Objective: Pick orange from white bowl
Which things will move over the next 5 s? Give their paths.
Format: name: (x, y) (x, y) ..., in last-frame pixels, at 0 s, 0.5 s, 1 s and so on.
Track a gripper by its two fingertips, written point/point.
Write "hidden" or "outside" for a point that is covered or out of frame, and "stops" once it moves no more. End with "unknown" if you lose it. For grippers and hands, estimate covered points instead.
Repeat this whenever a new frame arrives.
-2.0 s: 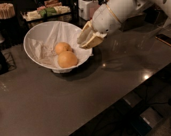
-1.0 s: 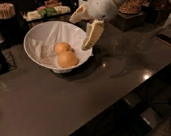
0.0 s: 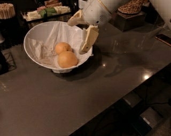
robot gripper: (68, 24)/(80, 53) (67, 28)/(77, 55) (66, 33)/(76, 57) (65, 36)/(74, 59) (65, 38)/(74, 59) (65, 42)/(74, 63) (65, 45)/(73, 63) (65, 46)/(72, 63) (64, 48)/(71, 64) (63, 51)/(69, 64) (62, 52)/(68, 64)

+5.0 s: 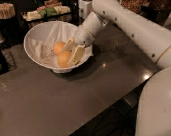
large orange: (67, 60) (67, 60) (67, 60) (67, 60) (67, 60) (70, 59) (71, 58) stops
robot gripper: (62, 52)/(68, 64) (62, 52)/(68, 64) (62, 52)/(68, 64) (62, 52)/(68, 64) (62, 52)/(68, 64) (65, 49)/(70, 59) (68, 46)/(72, 52) (71, 43)/(73, 45) (71, 44)/(73, 46) (70, 41)/(74, 50) (69, 32)/(78, 56)

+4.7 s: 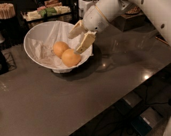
robot gripper: (69, 37)/(75, 53) (69, 30)/(79, 57) (68, 30)/(79, 60) (70, 32)/(78, 60) (71, 34)/(78, 61) (71, 39)/(76, 59) (72, 38)/(76, 60) (71, 39)/(75, 60) (70, 41)/(73, 59) (69, 44)/(72, 62) (69, 47)/(71, 65)

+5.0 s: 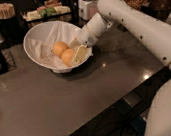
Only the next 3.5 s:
large orange: (71, 58) (71, 58) (71, 58) (71, 58) (71, 57) (76, 52) (78, 42) (79, 36)
robot gripper: (69, 47)/(71, 65) (69, 49)/(70, 66) (69, 50)/(70, 66) (70, 52)/(70, 66) (70, 52)/(70, 66) (75, 46)/(75, 61) (77, 36)/(77, 52) (77, 29)/(78, 46)

